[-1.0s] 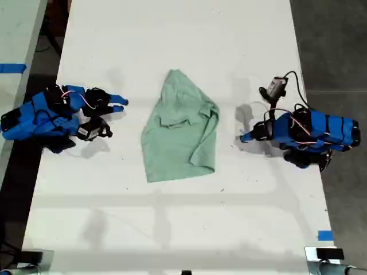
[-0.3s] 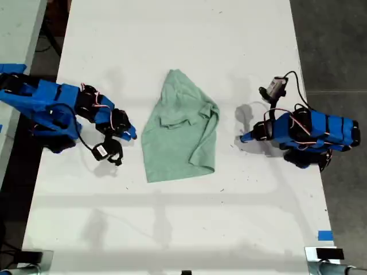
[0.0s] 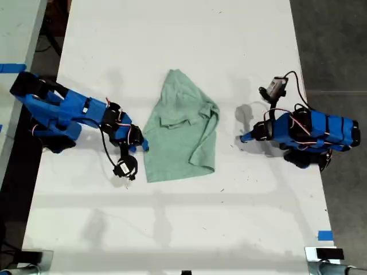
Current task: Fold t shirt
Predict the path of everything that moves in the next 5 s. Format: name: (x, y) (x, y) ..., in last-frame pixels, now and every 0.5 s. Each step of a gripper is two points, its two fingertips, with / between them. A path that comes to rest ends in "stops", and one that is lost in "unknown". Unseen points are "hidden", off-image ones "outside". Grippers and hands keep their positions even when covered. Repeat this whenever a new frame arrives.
green t-shirt: (180, 133) (176, 133) (169, 133) (175, 131) stops
robot's left gripper: (140, 150)/(146, 149) (149, 158)/(153, 158) (133, 150)/(133, 150) (161, 148)/(161, 148) (179, 151)/(187, 153) (168, 142)/(171, 143) (137, 130)/(139, 129) (130, 133)/(131, 133) (127, 126)/(127, 125) stops

